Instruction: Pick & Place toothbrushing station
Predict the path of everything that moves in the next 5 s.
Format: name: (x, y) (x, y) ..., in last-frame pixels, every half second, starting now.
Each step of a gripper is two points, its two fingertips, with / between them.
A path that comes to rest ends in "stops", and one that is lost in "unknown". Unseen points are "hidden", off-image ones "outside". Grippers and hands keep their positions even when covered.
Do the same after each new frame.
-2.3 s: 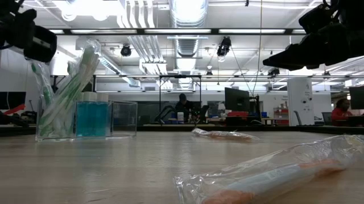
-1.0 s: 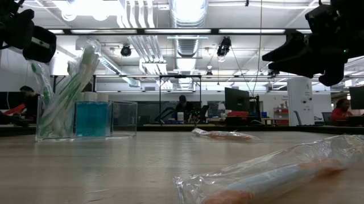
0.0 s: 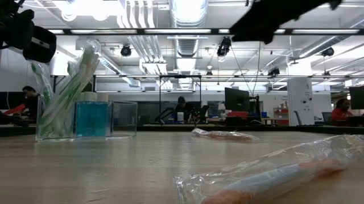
robot's left gripper: (26, 20)/(0, 6) (26, 20)/(0, 6) (26, 20)/(0, 6) (27, 20)/(0, 6) (27, 20)/(0, 6) (27, 20)/(0, 6) outside outside (78, 17)/(74, 6) (51, 2)/outside (4, 26)/outside
robot's right gripper: (231, 33)/(233, 41) (168, 53)/(176, 66) (140, 74)/(151, 85) (140, 83)/(151, 93) (156, 53)/(165, 65) (183, 25)/(186, 40) (195, 14)/(196, 29) (191, 11)/(193, 26) (192, 17)/(194, 31) stops

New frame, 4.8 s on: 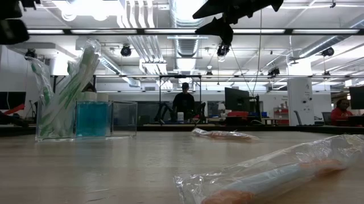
clear acrylic organizer: (86, 119) (86, 119) (87, 119) (87, 119) (105, 119) (109, 119) stops
wrapped green toothbrush: (71, 90) (71, 90) (71, 90) (71, 90) (90, 92) (95, 92) stops
robot's left gripper: (11, 4)/outside outside (17, 99)/(17, 94) (24, 117)/(26, 116) (61, 96)/(64, 94) (64, 95)/(67, 93) (65, 70)/(67, 66) (54, 67)/(61, 63) (40, 61)/(49, 57) (56, 48)/(64, 40) (55, 48)/(62, 40)
robot's right gripper: (192, 18)/(194, 32) (192, 19)/(195, 33) (193, 20)/(195, 34) (193, 20)/(195, 34) (193, 20)/(195, 34) (193, 20)/(195, 34) (193, 21)/(195, 35) (193, 21)/(195, 35) (194, 24)/(197, 38) stops

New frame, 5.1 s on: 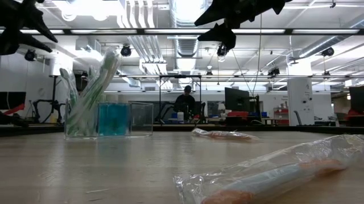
robot's left gripper: (53, 48)/(59, 41) (25, 53)/(20, 44) (30, 43)/(33, 29) (79, 28)/(82, 18) (72, 43)/(76, 34) (73, 43)/(77, 34) (83, 13)/(86, 3) outside outside (131, 3)/outside (93, 36)/(91, 22)

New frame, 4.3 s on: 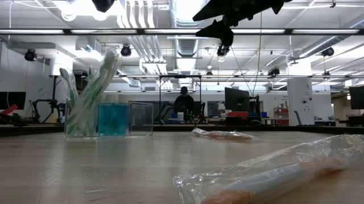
clear acrylic organizer: (109, 119) (109, 119) (109, 119) (108, 119) (110, 119) (117, 119) (118, 119) (115, 120) stops
wrapped green toothbrush: (94, 92) (94, 92) (94, 92) (94, 92) (97, 91) (114, 92) (141, 106) (140, 109) (146, 112) (152, 114) (155, 116)
robot's left gripper: outside (114, 34)/(115, 23) (77, 56)/(74, 46) (81, 81)/(78, 78) (77, 102)/(74, 103) (112, 89)/(110, 91) (118, 94)/(116, 97) (108, 100)/(106, 102) (106, 98)/(104, 100) (116, 88)/(115, 90) (107, 84)/(105, 86)
robot's right gripper: (192, 20)/(195, 34) (192, 20)/(195, 35) (193, 21)/(195, 35) (194, 26)/(196, 40) (195, 31)/(198, 45) stops

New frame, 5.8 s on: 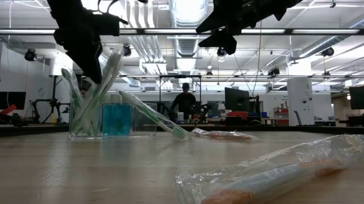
clear acrylic organizer: (113, 120) (113, 120) (113, 120) (113, 120) (113, 120) (113, 120) (129, 119) (139, 119) (139, 119) (140, 119) (145, 119)
wrapped green toothbrush: (155, 116) (155, 116) (155, 116) (155, 116) (155, 116) (155, 116) (165, 118) (172, 119) (172, 119) (173, 119) (175, 119)
robot's left gripper: (102, 80)/(101, 80) (100, 60)/(100, 58) (103, 54)/(103, 51) (64, 52)/(63, 48) (47, 86)/(46, 84) (68, 99)/(69, 102) (94, 96)/(96, 100) (113, 92)/(116, 96) (112, 89)/(115, 91) (97, 80)/(99, 80) (95, 108)/(97, 109)

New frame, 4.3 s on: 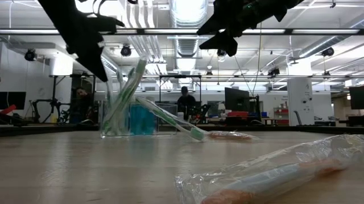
clear acrylic organizer: (139, 119) (143, 119) (147, 119) stops
robot's left gripper: (105, 77)/(107, 78) (90, 103)/(91, 104) (104, 102)/(106, 104) (116, 92)/(120, 94) (132, 60)/(133, 56) outside outside outside outside outside outside
robot's right gripper: (197, 34)/(199, 47) (197, 35)/(199, 47) (197, 35)/(199, 47) (197, 34)/(199, 47) (199, 38)/(199, 48) (206, 55)/(202, 61) (185, 86)/(183, 89) (179, 95)/(176, 98) (177, 97)/(175, 100) (177, 109)/(175, 111) (176, 107)/(175, 110)

